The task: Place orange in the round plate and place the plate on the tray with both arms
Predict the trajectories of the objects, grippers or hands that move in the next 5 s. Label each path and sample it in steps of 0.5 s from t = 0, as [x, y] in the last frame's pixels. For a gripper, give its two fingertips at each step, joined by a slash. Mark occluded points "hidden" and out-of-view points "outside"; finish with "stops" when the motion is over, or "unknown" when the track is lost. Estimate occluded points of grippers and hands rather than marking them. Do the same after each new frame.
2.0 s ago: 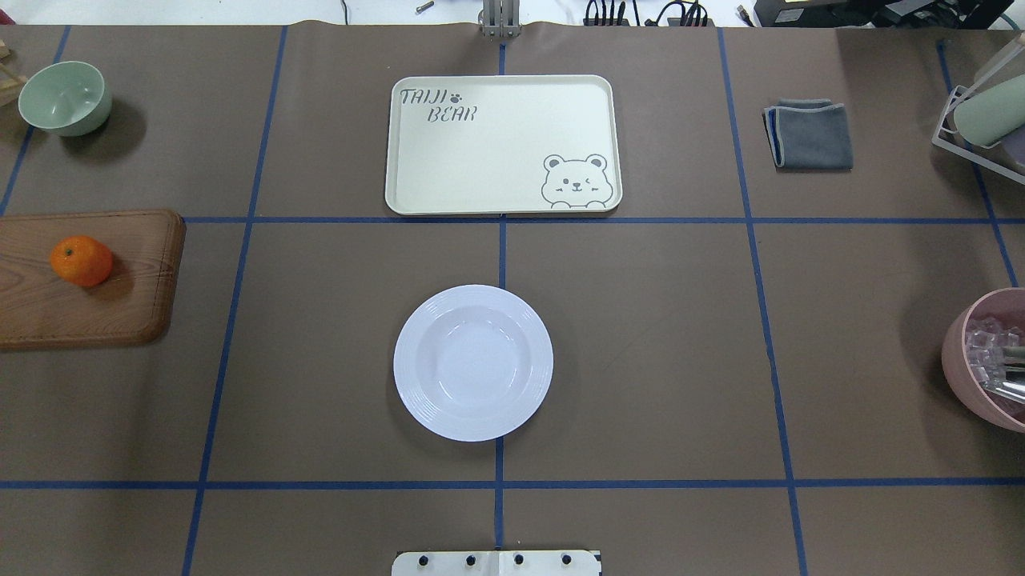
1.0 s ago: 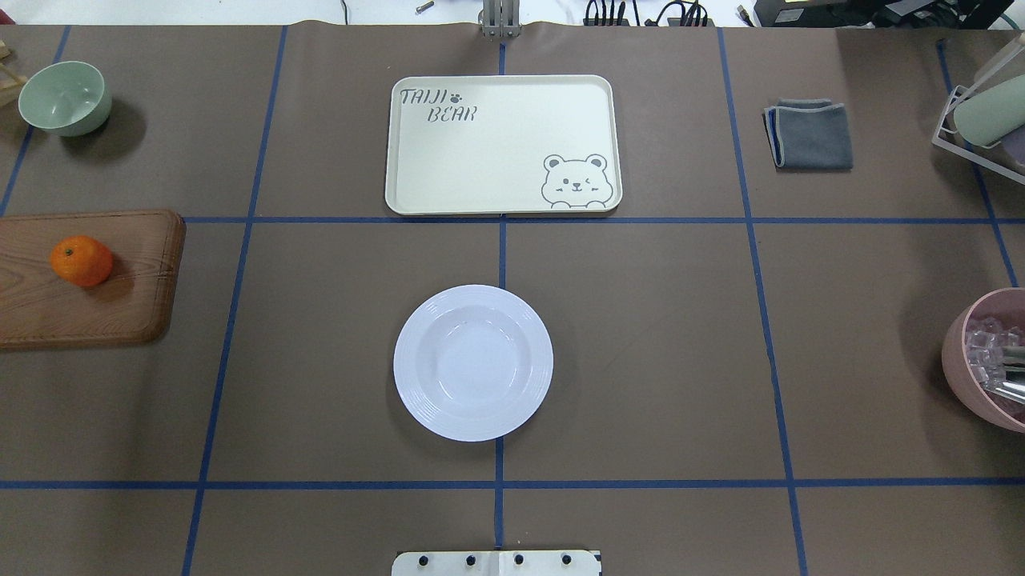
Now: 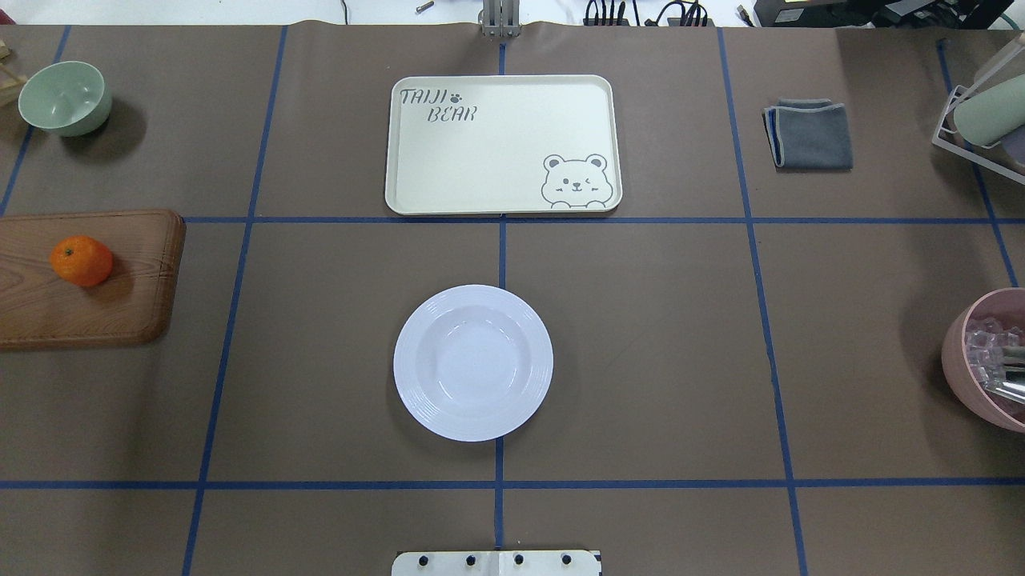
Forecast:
orange: [82, 261] [82, 261] [82, 261] [82, 261] [82, 261] [82, 261] [82, 261] [82, 261] [82, 261] [84, 251] [118, 198]
robot's left gripper: outside outside outside [33, 219]/[96, 211] [44, 246]/[106, 239] [29, 257]/[92, 249] [36, 251]/[99, 244] [44, 259]/[105, 253] [50, 262]/[111, 257] [64, 261]/[110, 258] [100, 200]/[150, 194]

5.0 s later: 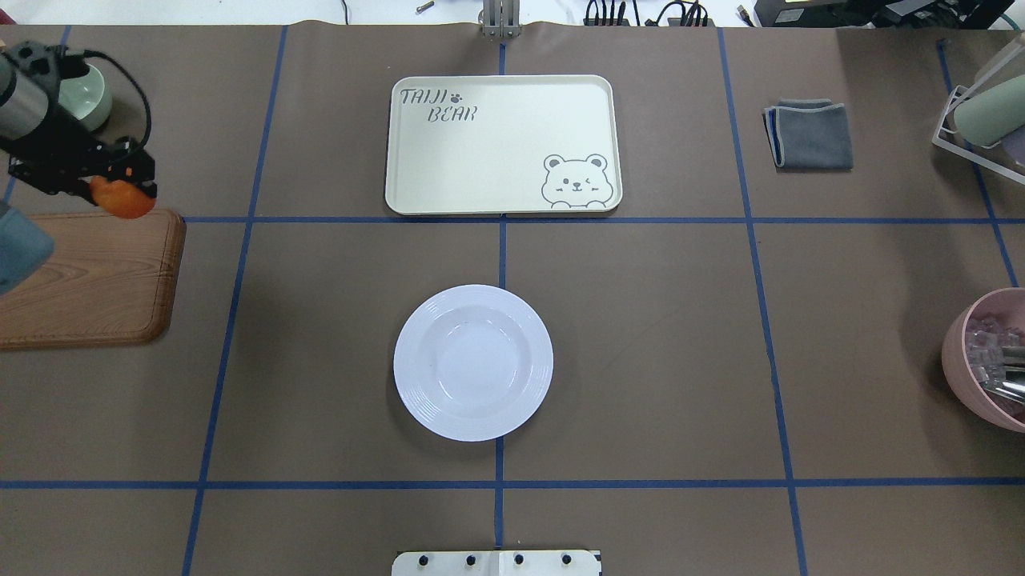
orange: [122, 192] [311, 210] [434, 302] [463, 346] [462, 355] stops
robot's left gripper: [110, 193]/[161, 186] [292, 214]/[341, 197] [412, 315]/[458, 296] [438, 354]/[481, 336] [438, 363]/[482, 346] [412, 365]/[472, 344] [323, 294]/[389, 281] [202, 213]/[272, 213] [178, 200]/[249, 202] stops
robot's right gripper: outside outside outside outside outside [988, 171]/outside [793, 180]/[849, 184] [657, 224]/[704, 244] [568, 284]/[605, 311] [548, 314]/[580, 341] [527, 329]/[560, 355]

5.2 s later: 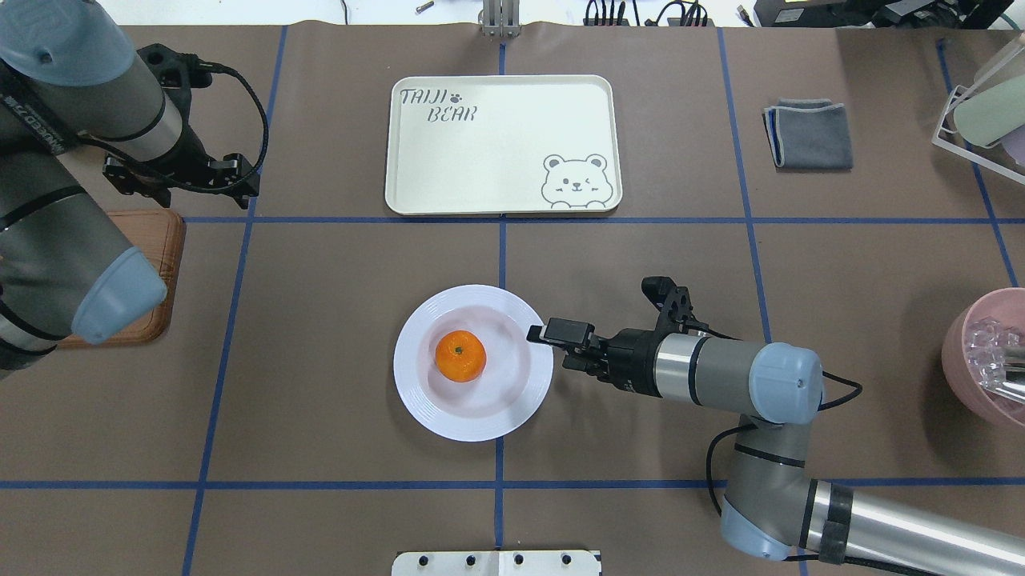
orange: [460, 357] [460, 357] [460, 357] [454, 355] [443, 348] [424, 320] [419, 240] [436, 164] [454, 103] [459, 110] [466, 116]
white round plate: [472, 363] [472, 363] [472, 363] [467, 362] [457, 358] [444, 338] [438, 258] [453, 176] [468, 111] [472, 118] [480, 127]
robot's left gripper: [171, 200]/[242, 202] [170, 200]/[242, 202] [168, 201]/[240, 203] [168, 202]/[239, 204] [168, 201]/[239, 204] [153, 196]/[226, 198] [117, 184]/[191, 190] [96, 178]/[171, 185] stops
robot's right gripper: [524, 334]/[557, 359] [518, 340]/[552, 365] [498, 344]/[533, 368] [487, 346]/[522, 371] [485, 354]/[501, 366] [481, 343]/[484, 346] [482, 247]/[485, 251] [495, 135]/[499, 140] [488, 126]/[491, 132] [492, 138]/[495, 143] [507, 148]/[513, 156]

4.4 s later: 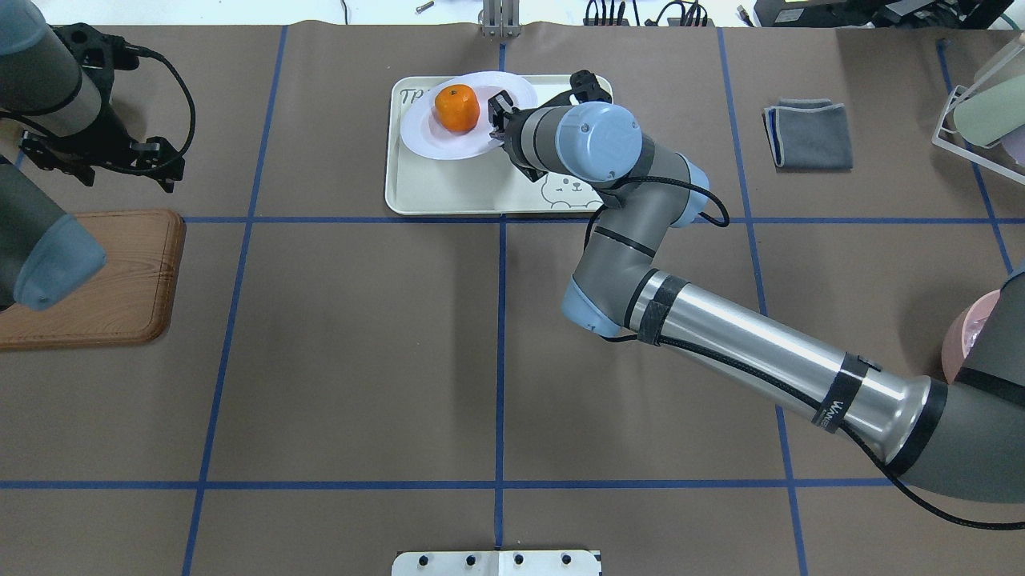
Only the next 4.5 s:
white round plate: [469, 115] [478, 124] [485, 133] stops
robot's left gripper: [93, 178]/[167, 185] [93, 178]/[168, 185] [92, 176]/[167, 183] [44, 153]/[122, 162] outside outside outside outside outside outside
robot's right gripper: [490, 134]/[493, 139] [499, 144]/[502, 149] [568, 171]/[600, 195] [707, 194]/[768, 207] [913, 202]/[979, 192] outside outside outside stops

